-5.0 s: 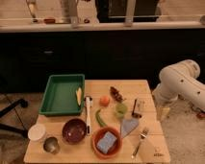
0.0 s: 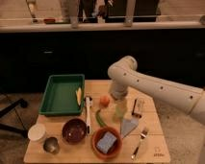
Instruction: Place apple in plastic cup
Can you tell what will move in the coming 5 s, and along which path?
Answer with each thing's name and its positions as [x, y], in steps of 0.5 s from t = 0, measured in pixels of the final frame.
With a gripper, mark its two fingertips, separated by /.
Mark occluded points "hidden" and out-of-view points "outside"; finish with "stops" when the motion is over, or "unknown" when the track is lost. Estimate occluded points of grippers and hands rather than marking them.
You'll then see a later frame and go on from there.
robot's right gripper: [121, 113]/[109, 95] [115, 111]/[103, 95] [113, 112]/[101, 96] [109, 113]/[98, 97] [109, 113]/[98, 97] [109, 113]/[98, 98] [109, 113]/[98, 98] [109, 109]/[98, 94] [107, 107]/[97, 93] [107, 107]/[97, 92] [109, 107]/[99, 93]

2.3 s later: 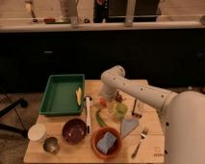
robot's right gripper: [109, 113]/[98, 98] [109, 113]/[98, 98] [109, 111]/[98, 96] [108, 108]/[98, 93] [107, 107]/[97, 92] [108, 107]/[98, 93] [110, 108]/[100, 94] [109, 108]/[99, 94] [107, 109]/[97, 95] [107, 109]/[97, 96] [106, 109]/[98, 98]

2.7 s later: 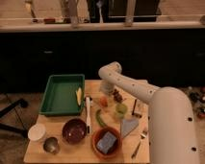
robot's right gripper: [109, 107]/[99, 93] [109, 108]/[99, 94] [108, 109]/[99, 95] [107, 109]/[97, 95] [107, 109]/[97, 96] [104, 108]/[98, 99] [102, 104]/[101, 102] [102, 102]/[101, 101] [102, 101]/[101, 100] [104, 101]/[102, 99] [105, 103]/[102, 100]

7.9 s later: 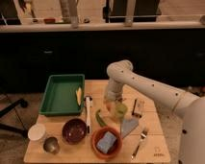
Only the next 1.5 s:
red apple: [111, 106] [116, 105] [118, 104] [119, 104]
robot's right gripper: [108, 109]/[107, 108] [114, 108]/[113, 106] [116, 107]/[115, 106] [116, 108]/[115, 105]

